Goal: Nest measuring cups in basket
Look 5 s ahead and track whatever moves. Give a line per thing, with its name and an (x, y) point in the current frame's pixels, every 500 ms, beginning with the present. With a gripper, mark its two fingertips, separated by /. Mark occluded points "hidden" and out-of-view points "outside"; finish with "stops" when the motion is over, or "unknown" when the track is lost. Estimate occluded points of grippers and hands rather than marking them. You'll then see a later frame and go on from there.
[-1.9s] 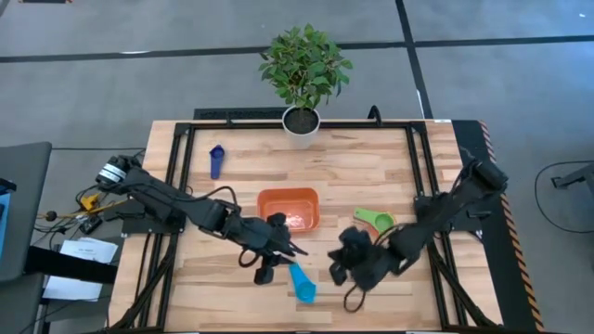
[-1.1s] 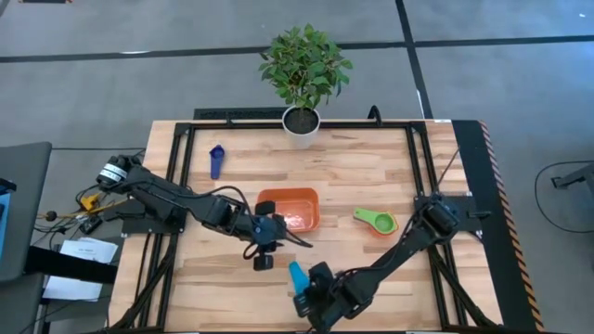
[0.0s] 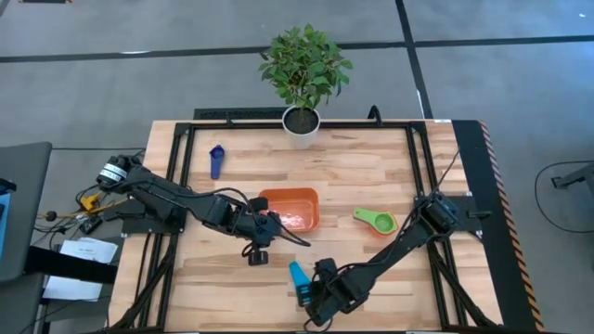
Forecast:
light blue measuring cup: (303, 284) (301, 284) (322, 269) (344, 255) (360, 242) (366, 234) (373, 225) (377, 220) stops
robot's left gripper: (274, 233)/(275, 238) (274, 233)/(274, 238) (270, 235)/(270, 241) (265, 233)/(265, 238) (263, 226)/(264, 231) (265, 220)/(267, 225) (266, 217)/(267, 222) (266, 217)/(268, 222) (263, 212)/(265, 217) (236, 176)/(240, 179) (205, 162)/(209, 161)
robot's right gripper: (313, 292)/(321, 291) (312, 292)/(319, 291) (319, 294)/(322, 293) (355, 260)/(355, 260) (382, 233)/(382, 233) (391, 218)/(391, 218) (388, 218)/(390, 217) (388, 219)/(391, 215) (379, 213)/(386, 208) (363, 202)/(367, 197) (352, 186)/(357, 183)

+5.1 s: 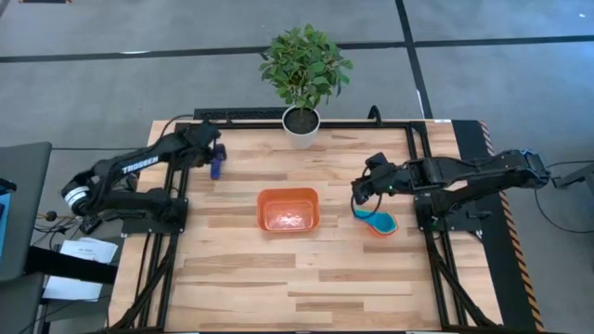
dark blue measuring cup: (216, 161) (216, 164) (220, 165) (223, 170) (235, 180) (274, 184) (312, 186) (323, 187) (334, 188) (336, 188) (343, 189)
robot's left gripper: (203, 160)/(208, 159) (210, 160)/(214, 159) (213, 161)/(216, 160) (219, 169)/(220, 169) (236, 171)/(236, 171) (280, 175)/(280, 175) (334, 177)/(334, 177) (342, 177)/(342, 177) (349, 181)/(349, 181) stops
robot's right gripper: (350, 183)/(355, 180) (350, 178)/(355, 176) (351, 178)/(356, 176) (350, 180)/(355, 177) (350, 187)/(354, 184) (363, 191)/(366, 189) (371, 195)/(375, 192) (360, 184)/(364, 180) (351, 190)/(356, 186) stops

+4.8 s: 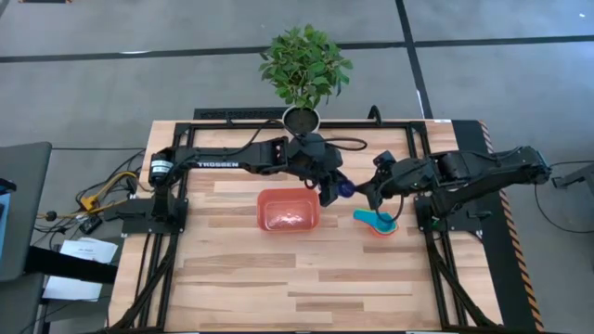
dark blue measuring cup: (336, 188) (355, 189) (379, 199) (374, 213) (372, 204) (373, 199) (373, 197) (373, 194) (371, 192) (368, 189) (364, 189)
robot's left gripper: (348, 180)/(348, 182) (344, 176)/(345, 179) (336, 182)/(337, 185) (336, 182)/(337, 185) (341, 196)/(342, 202) (350, 192)/(351, 202) (354, 195)/(354, 197) (354, 196)/(354, 196) (347, 194)/(347, 194) (350, 187)/(350, 187) (349, 188)/(349, 188)
robot's right gripper: (354, 189)/(354, 189) (368, 191)/(368, 191) (396, 200)/(396, 200) (392, 217)/(392, 217) (395, 205)/(395, 205) (398, 203)/(398, 203) (401, 202)/(401, 202) (401, 198)/(400, 197) (409, 170)/(408, 166) (400, 177)/(402, 170) (377, 176)/(383, 164)

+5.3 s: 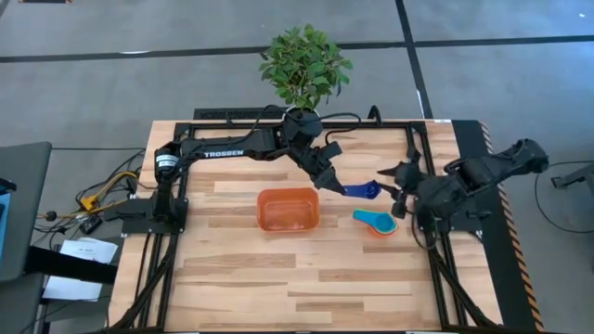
dark blue measuring cup: (362, 190) (363, 187) (363, 187) (371, 195) (374, 204) (375, 213) (375, 220) stops
robot's left gripper: (346, 190)/(346, 190) (347, 188)/(347, 188) (347, 188)/(347, 188) (347, 186)/(347, 186) (334, 183)/(336, 185) (333, 182)/(336, 185) (333, 181)/(336, 185) (333, 183)/(336, 186) (327, 183)/(330, 187) stops
robot's right gripper: (374, 184)/(377, 173) (374, 186)/(377, 179) (372, 182)/(375, 177) (376, 187)/(376, 187) (392, 211)/(393, 211) (390, 221)/(391, 221) (388, 223)/(391, 220) (388, 225)/(393, 222) (362, 237)/(363, 235) (354, 233)/(354, 232) (353, 218)/(354, 217)

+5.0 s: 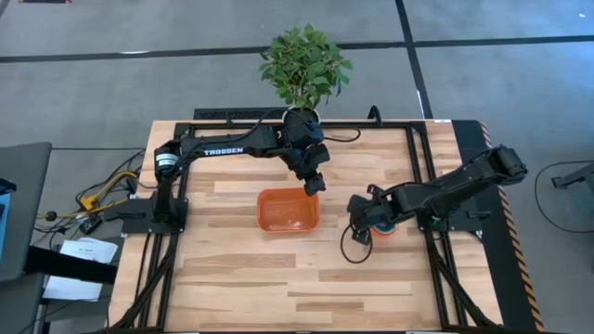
robot's left gripper: (324, 184)/(326, 188) (327, 171)/(329, 175) (329, 181)/(329, 181) (294, 183)/(294, 183) (270, 178)/(270, 178) (253, 183)/(253, 183) (238, 190)/(238, 190) (233, 186)/(233, 186) (248, 194)/(248, 194) (281, 182)/(281, 182) (312, 198)/(312, 198)
robot's right gripper: (353, 218)/(354, 217) (348, 196)/(348, 196) (332, 192)/(332, 192) (339, 199)/(339, 199) (365, 186)/(365, 185) (371, 185)/(371, 185) (369, 203)/(369, 203) (392, 199)/(392, 199) (381, 200)/(381, 200) (368, 214)/(368, 214) (364, 245)/(364, 244)

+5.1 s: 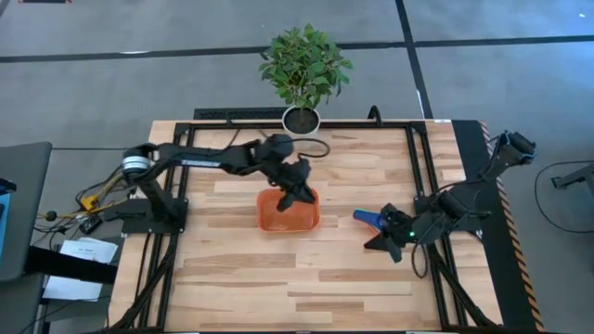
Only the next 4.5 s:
light blue measuring cup: (376, 221) (376, 221) (376, 221) (375, 221) (371, 220) (362, 222) stops
dark blue measuring cup: (376, 219) (376, 219) (376, 219) (375, 219) (370, 219) (361, 223) stops
green measuring cup: (376, 220) (376, 220) (376, 220) (375, 220) (371, 220) (362, 222) stops
orange measuring cup: (379, 224) (379, 224) (379, 224) (378, 223) (374, 222) (365, 220) stops
robot's left gripper: (316, 200)/(315, 201) (331, 196)/(329, 206) (341, 180)/(343, 190) (339, 189)/(340, 199) (331, 194)/(333, 205) (332, 191)/(333, 202) (321, 194)/(322, 204) (317, 183)/(316, 192) (313, 188)/(312, 197) (317, 206)/(318, 216)
robot's right gripper: (365, 248)/(365, 247) (382, 271)/(383, 271) (409, 255)/(410, 255) (407, 237)/(407, 237) (395, 222)/(395, 222) (373, 203)/(373, 203) (361, 210)/(362, 209) (366, 244)/(376, 243) (352, 254)/(364, 253) (364, 264)/(375, 261)

